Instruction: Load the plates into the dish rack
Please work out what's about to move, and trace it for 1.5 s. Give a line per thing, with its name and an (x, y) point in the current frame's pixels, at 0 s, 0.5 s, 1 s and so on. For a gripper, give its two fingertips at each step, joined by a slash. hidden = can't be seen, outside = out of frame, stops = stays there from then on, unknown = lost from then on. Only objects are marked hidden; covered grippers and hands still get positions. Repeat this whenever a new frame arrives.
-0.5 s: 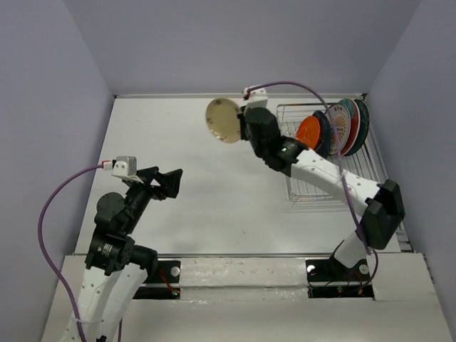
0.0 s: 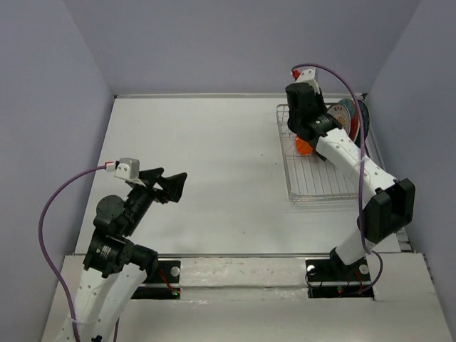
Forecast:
robot's right gripper: (327, 108)/(327, 108) (314, 126)/(314, 126) (294, 132)/(315, 129) (303, 128)/(328, 125)

